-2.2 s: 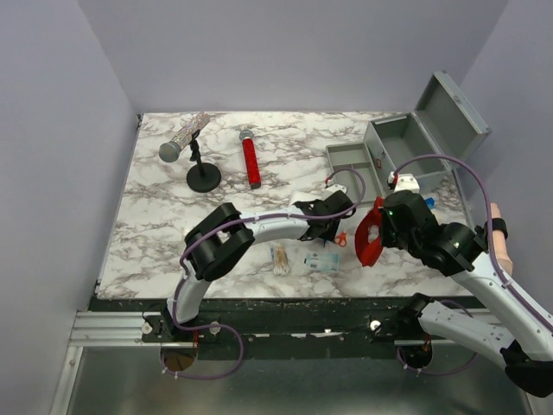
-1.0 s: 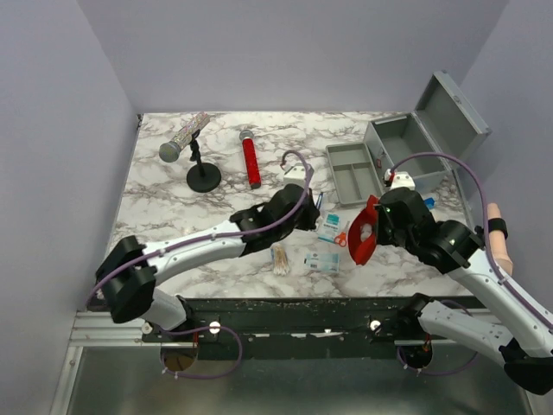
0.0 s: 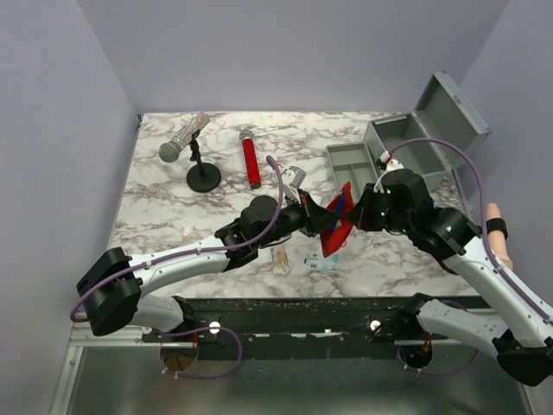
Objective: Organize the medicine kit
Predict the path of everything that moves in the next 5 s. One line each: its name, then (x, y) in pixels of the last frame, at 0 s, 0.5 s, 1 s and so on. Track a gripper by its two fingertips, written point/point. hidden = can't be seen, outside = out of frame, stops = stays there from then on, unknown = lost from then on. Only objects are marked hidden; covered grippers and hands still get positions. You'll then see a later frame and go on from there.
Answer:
red first aid pouch: (338, 220) (341, 217) (352, 216) (358, 219) (363, 222) (364, 223) stops
blue tweezers: (337, 213) (338, 215) (341, 230) (348, 233) (355, 236) (356, 237) (356, 238) hidden hidden hidden hidden
robot's left gripper: (339, 214)/(339, 214) (326, 220)/(340, 226) (305, 200)/(327, 208) (296, 214)/(319, 214) (294, 220)/(313, 221) (299, 222)/(313, 225) (301, 226)/(302, 226) (284, 220)/(311, 221) (290, 221)/(313, 220) (290, 223)/(313, 222) (288, 224)/(298, 223)
robot's right gripper: (347, 215)/(347, 215) (349, 211)/(349, 211) (363, 212)/(363, 212) (367, 220)/(367, 220) (373, 219)/(373, 219) (374, 220)/(374, 220) stops

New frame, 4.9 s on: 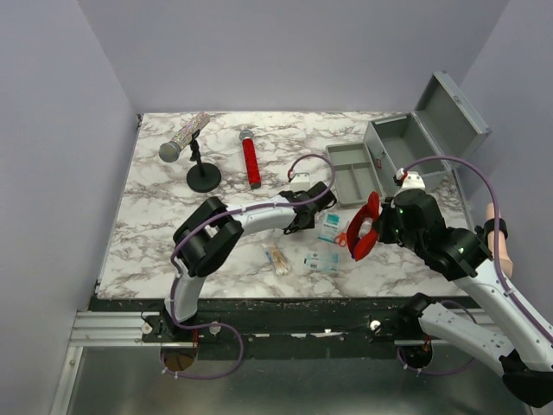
red first aid pouch: (365, 227) (365, 227) (359, 224) (351, 218) (348, 215) (352, 214) (354, 214) (354, 215) (354, 216) (353, 217) (359, 216)
blue and white wrapped bandage: hidden hidden hidden (327, 207) (344, 212) (351, 211) (353, 214) (353, 218) (353, 222) (351, 221) (357, 221)
robot's left gripper: (288, 223)/(302, 223) (290, 224)/(290, 224) (281, 224)/(281, 224) (328, 226)/(328, 226) (341, 230)/(341, 230) (347, 226)/(347, 226) (345, 228)/(345, 228) (329, 219)/(351, 233) (323, 212)/(345, 226) (336, 218)/(344, 223) (325, 214)/(343, 225)
robot's right gripper: (375, 223)/(375, 223) (375, 223)/(375, 223) (369, 224)/(369, 224) (360, 212)/(360, 212) (354, 210)/(354, 210) (358, 210)/(358, 210) (364, 210)/(364, 210) (364, 212)/(364, 212) (364, 211)/(364, 211) (359, 211)/(359, 211) (366, 211)/(366, 211)

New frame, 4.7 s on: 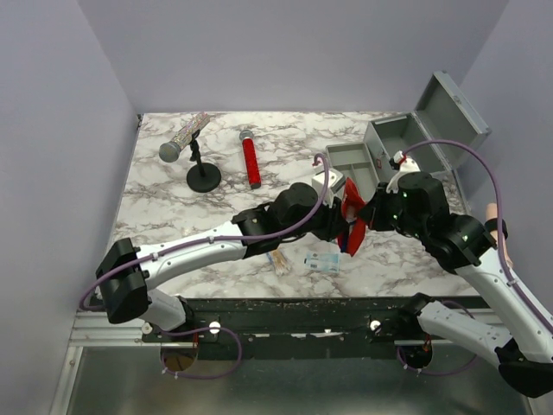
red first aid pouch: (353, 217) (364, 215) (379, 219) (385, 223) (386, 225) (386, 225) (381, 225) (373, 225) (364, 225) (352, 222) (339, 219)
blue tweezers: (345, 239) (352, 233) (366, 235) (372, 240) (373, 242) (373, 242) (368, 242) (360, 242) (352, 241) hidden hidden
orange-handled scissors: hidden (342, 236) (342, 236) hidden hidden hidden hidden hidden (322, 204) (333, 206) (346, 209)
blue and white wrapped bandage: (351, 220) (361, 221) (377, 223) (384, 227) (385, 229) (385, 229) (380, 229) (371, 229) (363, 229) hidden hidden
robot's left gripper: (344, 222)/(349, 225) (310, 202)/(333, 213) (318, 221)/(338, 229) (343, 230)/(354, 238) (338, 237)/(347, 245) (337, 240)/(343, 245) (340, 241)/(341, 242) (336, 235)/(336, 235) (323, 222)/(323, 222) (335, 210)/(335, 210) (344, 221)/(344, 221)
robot's right gripper: (359, 212)/(359, 212) (374, 210)/(374, 210) (391, 215)/(391, 215) (398, 220)/(398, 220) (399, 222)/(399, 222) (399, 222)/(399, 222) (399, 222)/(399, 222) (397, 222)/(397, 222) (380, 220)/(380, 220) (356, 215)/(356, 215) (349, 214)/(349, 214)

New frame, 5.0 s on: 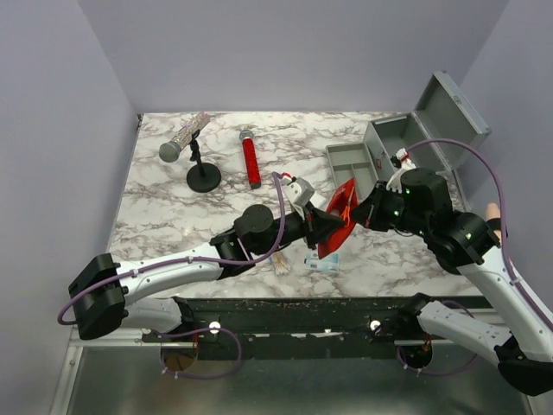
red first aid pouch: (339, 219) (343, 216) (345, 214) (327, 236) (320, 257) (323, 265) (323, 266) (324, 265) (316, 254) (309, 243) (300, 233)
blue tweezers: hidden hidden hidden (325, 269) (330, 285) (334, 292) (334, 294) (334, 293) hidden hidden hidden
orange-handled scissors: (346, 209) (340, 217) (334, 223) hidden hidden hidden hidden hidden hidden hidden hidden
blue and white wrapped bandage: hidden hidden (342, 222) (328, 246) (323, 267) (324, 273) (325, 274) (325, 273) hidden hidden hidden
robot's left gripper: (344, 221)/(344, 221) (337, 228)/(337, 228) (324, 222)/(339, 236) (288, 189)/(310, 213) (294, 213)/(299, 247) (309, 222)/(306, 247) (316, 226)/(311, 240) (317, 228)/(310, 246) (317, 236)/(314, 244) (317, 233)/(317, 233) (295, 218)/(295, 218)
robot's right gripper: (349, 214)/(349, 214) (350, 212)/(350, 212) (353, 210)/(353, 210) (335, 225)/(335, 225) (325, 251)/(325, 251) (326, 256)/(326, 256) (327, 256)/(327, 256) (327, 255)/(327, 255) (327, 255)/(327, 255) (329, 238)/(332, 233) (348, 202)/(361, 199)

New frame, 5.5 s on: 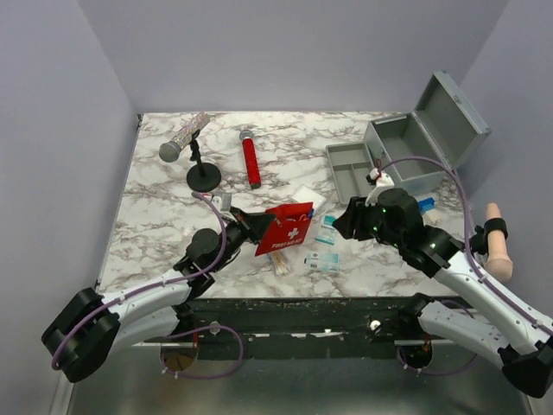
red first aid pouch: (286, 228) (286, 242) (287, 244) (287, 243) (289, 240) (283, 228) (282, 219) (290, 219) (296, 220) stops
blue tweezers: (307, 217) (303, 227) (304, 228) (304, 228) (300, 227) (305, 214) (311, 204) (317, 197) (312, 194) (314, 198) (308, 207)
robot's left gripper: (274, 213)/(274, 213) (267, 226)/(267, 226) (267, 228)/(267, 228) (269, 226)/(269, 226) (272, 222)/(272, 222) (274, 213)/(274, 213) (275, 211)/(275, 211) (285, 215)/(285, 215) (292, 212)/(292, 212) (295, 211)/(295, 211) (298, 208)/(298, 208)
robot's right gripper: (334, 222)/(346, 221) (311, 215)/(322, 214) (303, 215)/(311, 214) (302, 217)/(304, 217) (298, 216)/(298, 216) (301, 205)/(301, 205) (314, 188)/(314, 188) (323, 183)/(323, 183) (314, 179)/(314, 179) (318, 183)/(318, 183) (306, 197)/(306, 197)

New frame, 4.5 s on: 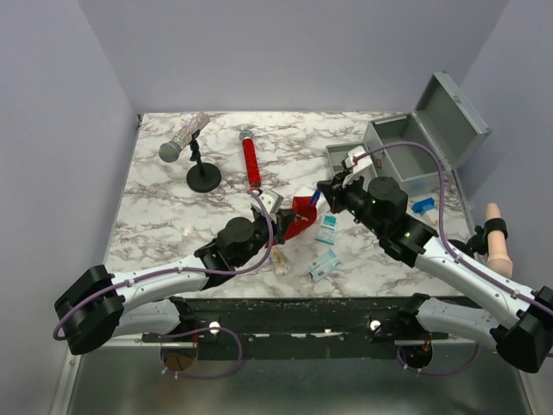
red first aid pouch: (296, 218) (297, 220) (293, 225) (289, 226) (287, 227) (287, 228) (286, 228) (284, 229) (282, 229) (282, 228) (286, 225)
blue tweezers: (314, 198) (308, 207) (306, 214) hidden hidden hidden hidden hidden hidden hidden hidden
robot's left gripper: (295, 211)/(295, 211) (298, 208)/(298, 208) (289, 206)/(289, 206) (287, 209)/(287, 209) (284, 211)/(284, 211) (285, 212)/(285, 212) (283, 211)/(283, 211) stops
robot's right gripper: (319, 183)/(319, 183) (306, 197)/(306, 197) (304, 206)/(304, 206) (290, 221)/(294, 216) (305, 205)/(310, 202) (294, 219)/(294, 219) (298, 211)/(303, 208) (285, 224)/(292, 219) (281, 224)/(289, 220) (282, 221)/(282, 221) (291, 217)/(291, 217)

